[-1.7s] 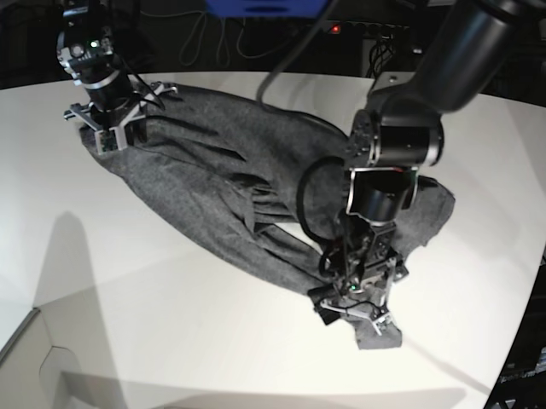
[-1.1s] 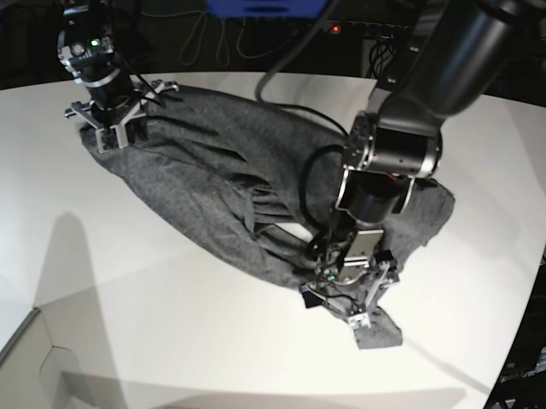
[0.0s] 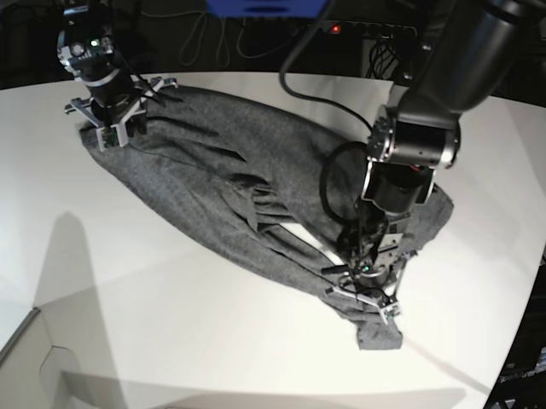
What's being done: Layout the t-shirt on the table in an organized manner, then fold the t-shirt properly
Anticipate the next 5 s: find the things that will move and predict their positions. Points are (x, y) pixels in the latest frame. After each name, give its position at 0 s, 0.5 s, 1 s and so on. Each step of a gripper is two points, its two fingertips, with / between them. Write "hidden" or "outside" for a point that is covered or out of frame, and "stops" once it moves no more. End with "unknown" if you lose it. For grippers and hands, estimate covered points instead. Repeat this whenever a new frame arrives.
robot's left gripper: (366, 283)/(365, 284) (360, 285)/(340, 297) (360, 291)/(339, 303) (363, 288)/(341, 298) (397, 268)/(377, 281) (392, 264)/(374, 281) (379, 278)/(361, 294) (388, 302)/(371, 320) (389, 277)/(372, 293) (386, 286)/(367, 301) (382, 278)/(362, 292)
robot's right gripper: (144, 129)/(135, 131) (144, 129)/(135, 131) (145, 136)/(135, 138) (145, 136)/(135, 138) (145, 135)/(136, 137) (146, 137)/(136, 138) (144, 136)/(135, 138) (145, 142)/(135, 144) stops

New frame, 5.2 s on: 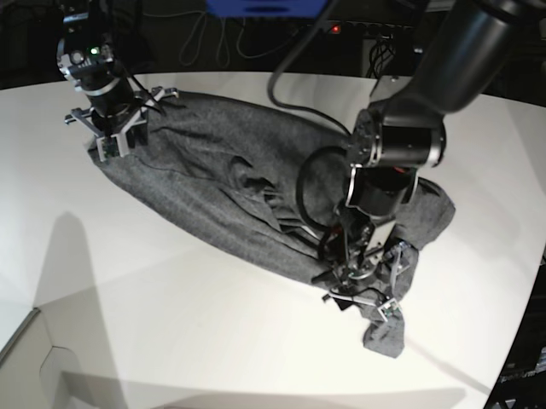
grey t-shirt: (276, 197) (276, 197) (277, 197) (282, 196) (288, 188) (289, 186) (291, 186) (283, 225) (264, 281) (255, 291) (252, 281)
robot's left gripper: (385, 276)/(356, 295) (377, 281)/(375, 282) (366, 286)/(365, 288) (395, 298)/(394, 299) (427, 235)/(425, 237) (427, 236)/(426, 238) (428, 260)/(427, 262) (422, 340)/(421, 342) outside outside outside
robot's right gripper: (145, 139)/(136, 141) (143, 139)/(134, 141) (142, 137)/(133, 139) (144, 138)/(134, 140) (160, 176)/(143, 180) (185, 215)/(156, 224) (177, 208)/(169, 211) (153, 247)/(151, 248) (101, 322)/(98, 322) outside outside

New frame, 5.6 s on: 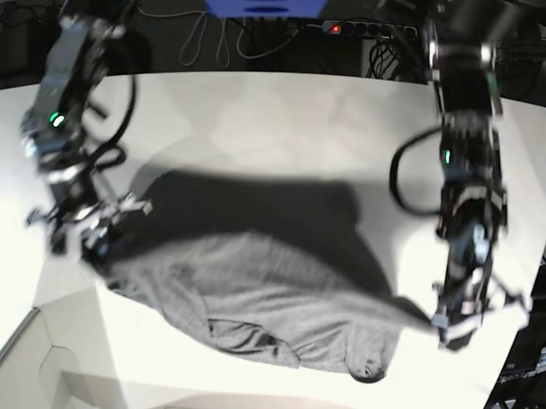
grey t-shirt: (250, 269) (266, 249) (282, 228) (289, 220) (289, 220) (290, 220) (290, 220) (290, 220) (304, 218) (339, 207) (348, 208)
robot's left gripper: (452, 356)/(452, 358) (446, 205)/(445, 207) (466, 181)/(465, 182) (448, 161)/(442, 177) (486, 161)/(484, 181) (494, 137)/(497, 158) (488, 120)/(492, 141) (488, 119)/(492, 140) (488, 119)/(492, 140) (494, 123)/(497, 143) (500, 126)/(503, 147)
robot's right gripper: (105, 274)/(103, 274) (147, 171)/(145, 171) (129, 150)/(127, 150) (135, 132)/(123, 133) (88, 141)/(66, 137) (149, 243)/(119, 249) (184, 270)/(158, 274) (208, 254)/(188, 260) (206, 267)/(204, 268) (303, 173)/(302, 174) (266, 175)/(253, 186)

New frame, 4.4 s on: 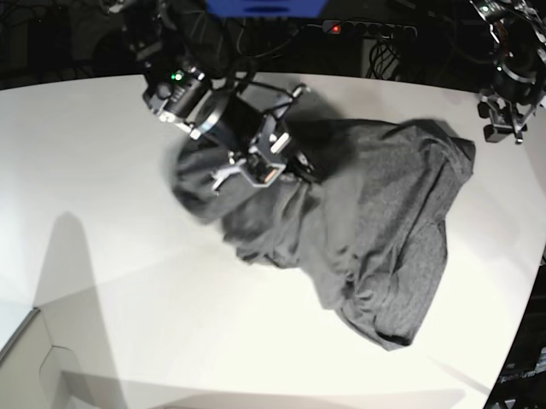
grey t-shirt: (337, 206) (348, 208) (346, 208) (345, 208) (344, 208) (344, 208) (344, 208) (343, 208) (344, 208) (358, 199) (360, 198)
robot's left gripper: (489, 121)/(494, 141) (498, 125)/(501, 146) (489, 199)/(491, 220) (357, 230)/(347, 249) (347, 241)/(345, 243) (354, 245)/(343, 258) (354, 239)/(343, 252) (351, 263)/(350, 264) (464, 197)/(464, 198) (538, 137)/(539, 137) (515, 125)/(521, 154)
robot's right gripper: (311, 179)/(309, 180) (264, 185)/(259, 188) (214, 172)/(189, 186) (163, 167)/(138, 178) (160, 163)/(135, 173) (162, 168)/(137, 178) (162, 167)/(137, 177) (162, 167)/(136, 177) (161, 167)/(136, 177) (188, 160)/(163, 173) (192, 154)/(159, 170)

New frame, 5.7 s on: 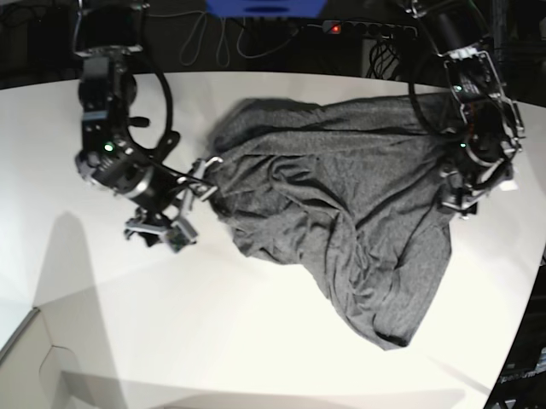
grey t-shirt: (362, 197) (360, 196) (358, 195) (320, 204) (316, 200) (316, 200) (316, 202) (321, 205) (331, 208) stops
robot's left gripper: (449, 182)/(445, 213) (476, 170)/(473, 200) (473, 172)/(470, 203) (471, 173)/(469, 204) (463, 179)/(461, 210) (462, 245)/(461, 277) (391, 269)/(369, 292) (465, 234)/(443, 255) (461, 242)/(440, 265) (476, 178)/(459, 202) (477, 171)/(460, 194)
robot's right gripper: (225, 212)/(196, 234) (245, 213)/(220, 234) (207, 221)/(205, 222) (75, 256)/(73, 256) (76, 211)/(74, 211) (53, 222)/(36, 221) (93, 188)/(75, 191) (103, 196)/(85, 200) (158, 262)/(137, 274) (185, 302)/(161, 310) (201, 275)/(177, 280)

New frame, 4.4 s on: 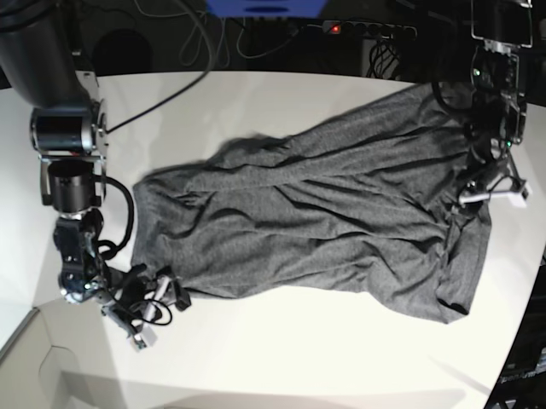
grey t-shirt: (334, 209) (334, 209) (335, 207) (343, 201) (364, 188) (358, 183) (358, 182) (358, 182) (358, 182) (358, 182) (346, 193)
robot's left gripper: (478, 191)/(460, 215) (477, 171)/(460, 195) (478, 169)/(461, 193) (482, 171)/(465, 194) (479, 177)/(462, 202) (471, 241)/(454, 266) (462, 207)/(447, 232) (463, 204)/(447, 229) (464, 202)/(448, 227) (465, 199)/(449, 224) (467, 191)/(451, 215)
robot's right gripper: (186, 301)/(161, 312) (195, 279)/(171, 283) (191, 270)/(188, 270) (173, 265)/(170, 267) (223, 142)/(220, 145) (239, 96)/(237, 100) (232, 134)/(220, 150) (273, 181)/(252, 206) (273, 180)/(254, 201) (257, 192)/(256, 193) (217, 271)/(215, 272)

